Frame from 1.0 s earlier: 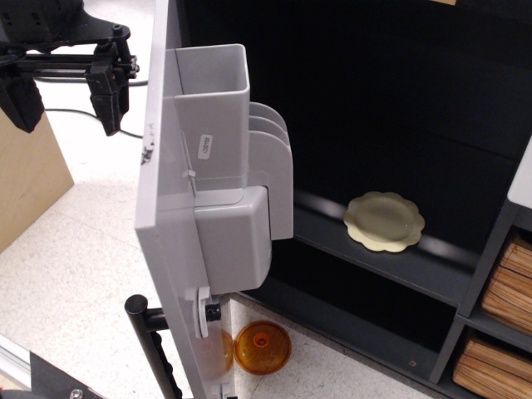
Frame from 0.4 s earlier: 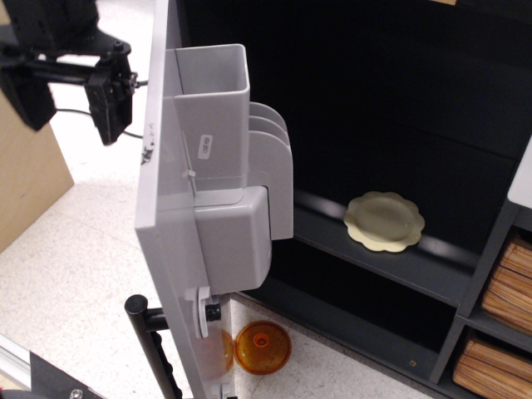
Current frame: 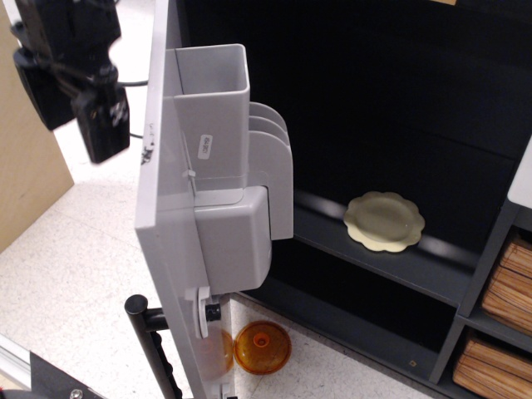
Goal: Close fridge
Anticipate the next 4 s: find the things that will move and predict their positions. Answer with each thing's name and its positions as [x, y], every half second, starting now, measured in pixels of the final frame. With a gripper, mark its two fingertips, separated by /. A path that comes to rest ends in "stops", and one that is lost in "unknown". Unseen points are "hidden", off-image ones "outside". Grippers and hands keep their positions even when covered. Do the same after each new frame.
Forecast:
grey toy fridge door: [193, 187] [200, 187] [254, 187] [307, 196] [330, 186] [335, 179] [339, 171] stops
black robot gripper: [54, 128]/[103, 160] [78, 207]/[117, 262] [165, 244]/[212, 305] [261, 206]/[318, 252] [313, 180]/[377, 215] [350, 164]/[418, 191] [388, 147]/[460, 168] [367, 157]/[438, 179] [290, 175]/[367, 203]

